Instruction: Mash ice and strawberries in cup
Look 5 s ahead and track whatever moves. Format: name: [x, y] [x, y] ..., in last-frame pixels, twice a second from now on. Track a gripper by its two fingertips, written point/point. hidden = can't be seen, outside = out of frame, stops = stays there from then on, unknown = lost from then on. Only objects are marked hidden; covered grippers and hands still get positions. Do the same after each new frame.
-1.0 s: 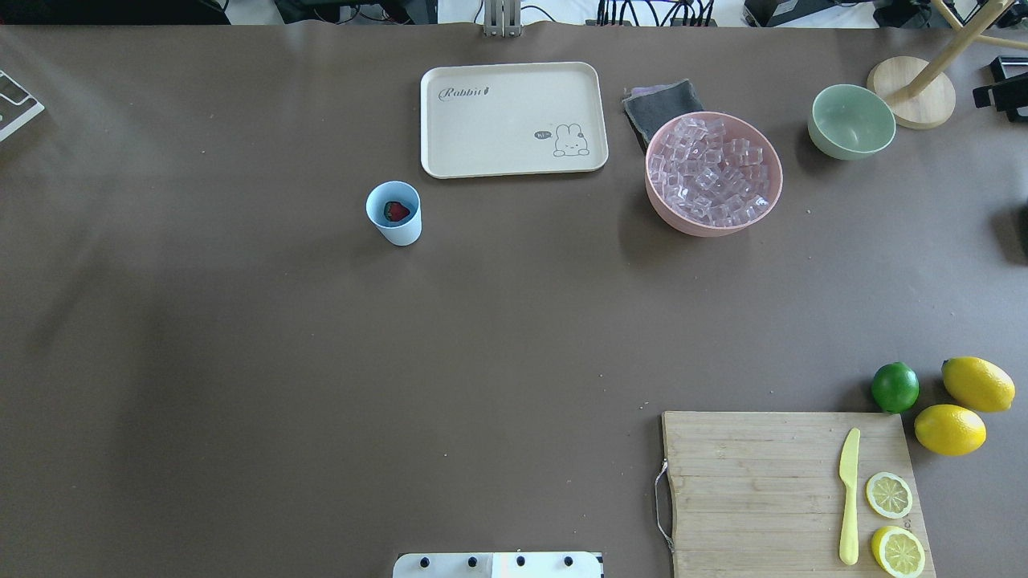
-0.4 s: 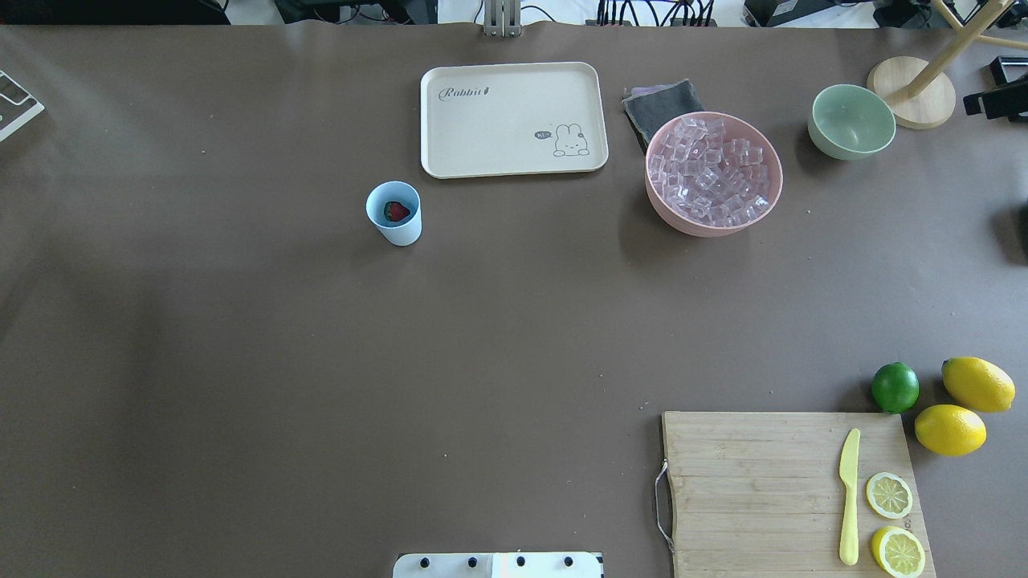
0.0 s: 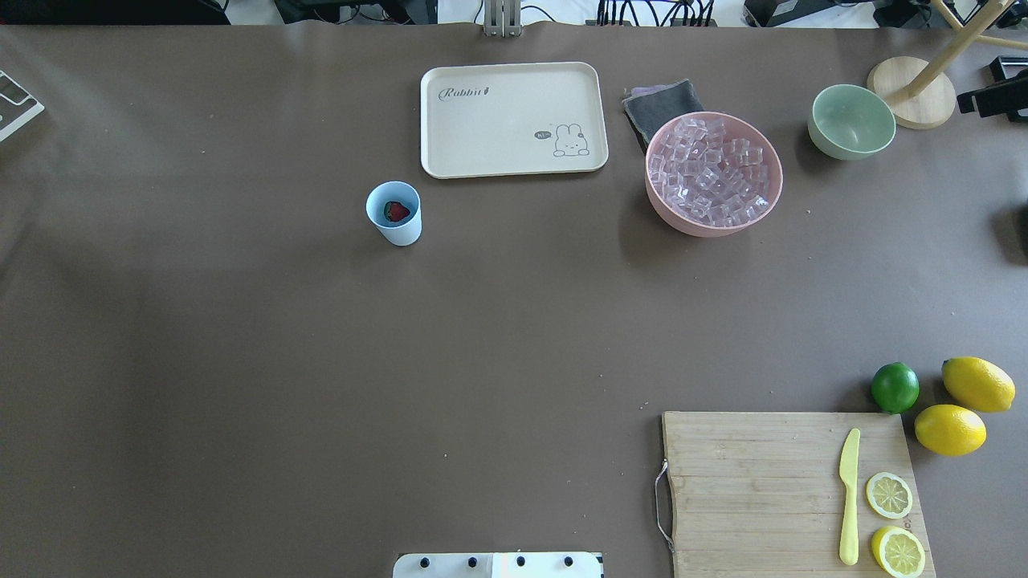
robot's left gripper: outside outside outside outside/[11, 190] outside/[9, 131] outside outside outside outside outside outside
robot's right gripper: [963, 101]/outside [943, 90]/[1008, 61] [944, 85]/[1011, 56] [942, 86]/[1009, 56] [921, 81]/[988, 53] [908, 56]/[980, 33] [959, 40]/outside [989, 50]/outside [990, 42]/outside stops

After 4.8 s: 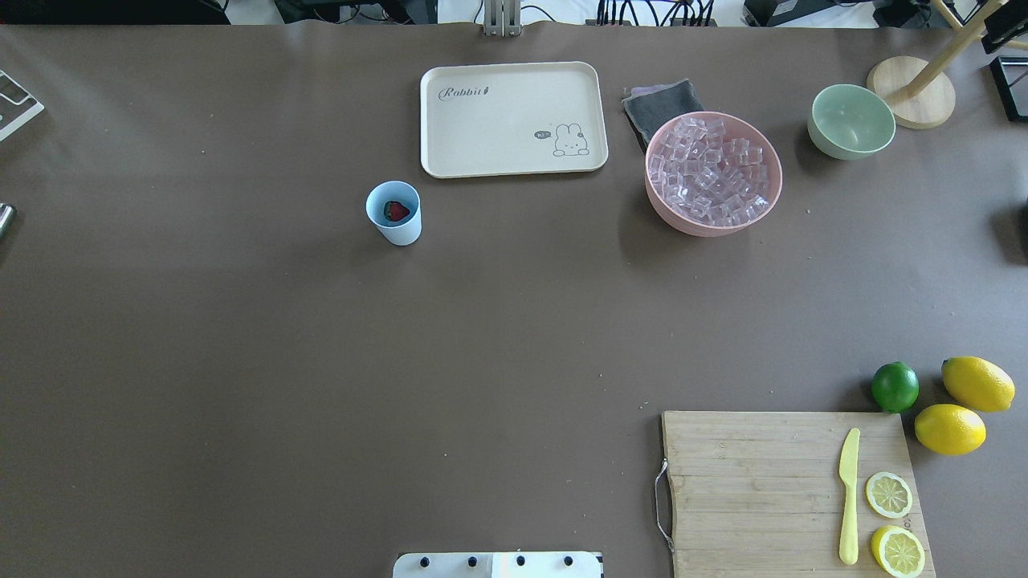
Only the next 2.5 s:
robot's right gripper: [990, 45]/outside [988, 48]/outside [986, 58]/outside [987, 76]/outside [992, 92]/outside [992, 87]/outside

